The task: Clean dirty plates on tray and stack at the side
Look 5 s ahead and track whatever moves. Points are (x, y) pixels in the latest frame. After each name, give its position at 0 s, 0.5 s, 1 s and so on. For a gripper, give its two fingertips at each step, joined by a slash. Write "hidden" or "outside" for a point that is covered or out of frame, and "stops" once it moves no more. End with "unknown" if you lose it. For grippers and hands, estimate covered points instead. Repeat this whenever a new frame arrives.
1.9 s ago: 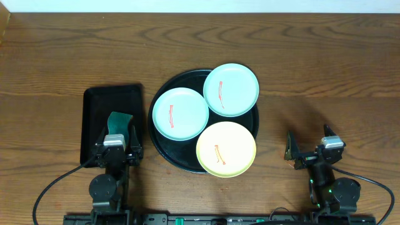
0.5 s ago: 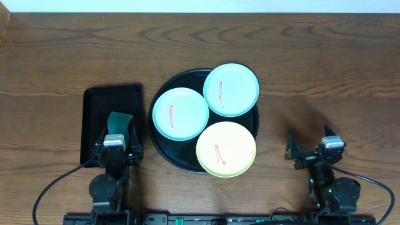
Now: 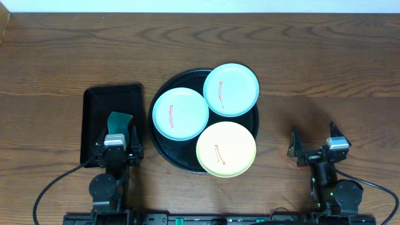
robot's left gripper: (109, 129)/(134, 128) (100, 120)/(129, 120) (103, 105)/(132, 106) (119, 98)/(143, 98) (84, 108)/(109, 99) (86, 112)/(111, 103) (90, 119)/(114, 111) (108, 132)/(128, 127) (116, 133)/(128, 131) (118, 132)/(125, 131) (113, 129)/(130, 125)
robot's right gripper: (293, 126)/(328, 122) (299, 107)/(338, 101) (296, 84)/(331, 77) (258, 68)/(280, 64) (209, 98)/(219, 99) (202, 111)/(209, 112) (206, 111)/(206, 111) stops

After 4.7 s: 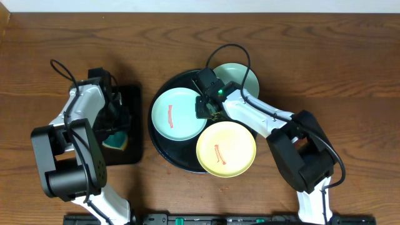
green sponge: (118, 131) (118, 131) (118, 131) (118, 132) (118, 121) (115, 111) (133, 112) (162, 114) (178, 116) (179, 114) (177, 111)
robot's left gripper: (116, 132)/(126, 131) (108, 130)/(125, 128) (113, 131)/(127, 128) (119, 131)/(121, 131) (118, 118)/(119, 118) (114, 109)/(115, 109) (138, 103)/(140, 103) (169, 113)/(170, 112) (182, 117)/(184, 117) (163, 115)/(165, 115) (183, 115)/(185, 115)

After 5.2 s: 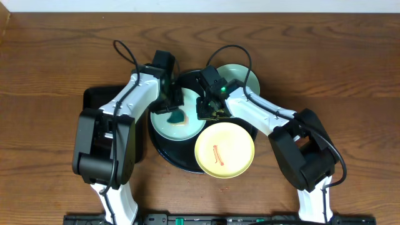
green sponge: (177, 109) (172, 119) (171, 109) (145, 96) (136, 98) stops
light blue plate: (178, 114) (179, 118) (178, 116) (179, 114) (183, 106) (186, 102) (188, 100) (228, 88) (293, 82) (298, 93) (298, 94)
robot's left gripper: (174, 109)/(175, 108) (174, 119)/(175, 119) (167, 109)/(168, 109) (140, 94)/(141, 94) (132, 95)/(133, 95) stops
robot's right gripper: (205, 114)/(205, 114) (205, 114)/(205, 114) (205, 114)/(205, 114) (205, 115)/(205, 115) (209, 99)/(209, 99) (211, 89)/(211, 89) (217, 82)/(217, 82) (246, 66)/(246, 66) (330, 89)/(330, 89) (320, 96)/(328, 100) (268, 104)/(277, 106)

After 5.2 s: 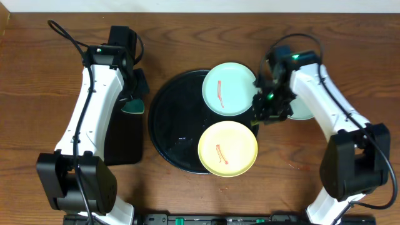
green sponge: (134, 99) (134, 99) (134, 99) (134, 99) (148, 104) (168, 121) (176, 131) (173, 124) (173, 125) (176, 127) (165, 124)
yellow plate: (227, 149) (227, 150) (215, 143) (186, 126) (183, 129) (182, 129) stops
robot's left gripper: (132, 96)/(133, 95) (132, 96)/(133, 95) (132, 96)/(133, 95) (133, 96)/(134, 95) (146, 102)/(147, 101) (167, 120)/(168, 119) (176, 132)/(177, 131) (172, 121)/(174, 120) (182, 132)/(183, 132) (173, 128)/(175, 128) (187, 130)/(189, 129)
robot's right gripper: (253, 123)/(264, 123) (254, 143)/(260, 142) (246, 144)/(246, 144) (212, 122)/(212, 122) (207, 124)/(210, 124) stops

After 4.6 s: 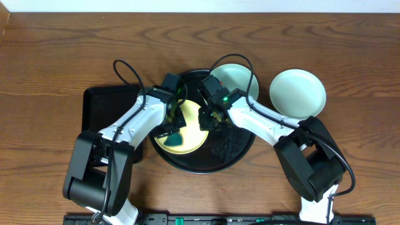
green sponge: (174, 130) (163, 123) (151, 115) (139, 108) (126, 108) stops
yellow plate: (181, 127) (180, 127) (180, 127) (179, 127) (191, 117) (187, 89) (197, 93) (210, 93) (299, 72) (296, 92) (296, 92)
robot's left gripper: (171, 133)/(172, 132) (185, 126)/(186, 126) (164, 115)/(165, 114) (137, 105)/(138, 104) (123, 105)/(124, 105) stops
robot's right gripper: (207, 124)/(207, 124) (207, 124)/(207, 124) (207, 125)/(207, 125) (206, 124)/(206, 124) (214, 107)/(214, 107) (210, 93)/(210, 93) (209, 96)/(209, 96) (229, 90)/(229, 90) (328, 81)/(328, 81) (324, 95)/(327, 97) (293, 76)/(304, 79)

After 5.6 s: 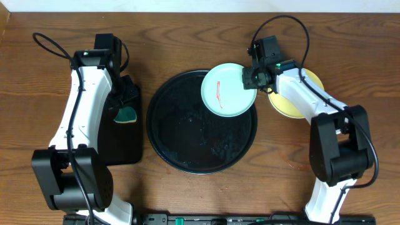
green sponge: (126, 108) (126, 108) (129, 108) (140, 106) (156, 104) (172, 113) (188, 123) (199, 118) (191, 120) (192, 121) (181, 121)
light blue plate: (229, 89) (227, 89) (212, 107) (200, 120) (197, 121) stops
robot's left gripper: (123, 105)/(124, 105) (123, 105)/(124, 105) (124, 105)/(126, 105) (138, 105)/(140, 104) (157, 101)/(158, 100) (174, 108)/(175, 108) (188, 124)/(190, 123) (201, 116)/(202, 116) (182, 124)/(183, 124) (195, 114)/(197, 114) (179, 120)/(180, 120)
robot's right gripper: (244, 79)/(256, 78) (251, 85)/(251, 85) (234, 100)/(234, 100) (220, 112)/(229, 111) (223, 119)/(223, 119) stops

